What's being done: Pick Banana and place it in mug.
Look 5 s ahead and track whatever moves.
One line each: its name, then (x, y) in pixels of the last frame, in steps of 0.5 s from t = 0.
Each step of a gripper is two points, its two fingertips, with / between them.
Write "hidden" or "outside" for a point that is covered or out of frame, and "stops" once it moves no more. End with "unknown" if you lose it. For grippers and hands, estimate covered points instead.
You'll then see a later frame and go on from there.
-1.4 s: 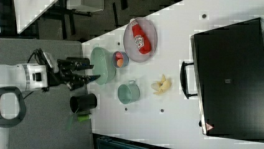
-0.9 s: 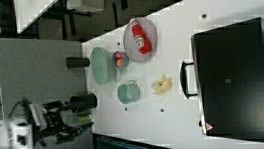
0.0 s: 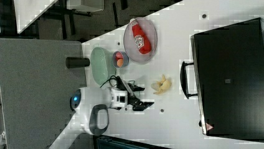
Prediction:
peeled toy banana: (162, 85) (162, 85) (162, 85) (162, 85) (143, 86) (114, 89) (97, 96) (93, 99) (105, 99) (119, 97) (125, 96)
black robot gripper: (155, 102)/(145, 88) (160, 94)/(150, 82) (163, 89)/(155, 80) (164, 89)/(159, 85) (146, 90)/(141, 87) (119, 94)/(113, 91) (102, 100)/(97, 96) (97, 103)/(93, 96) (109, 103)/(104, 96) (117, 102)/(112, 94) (111, 101)/(105, 89)

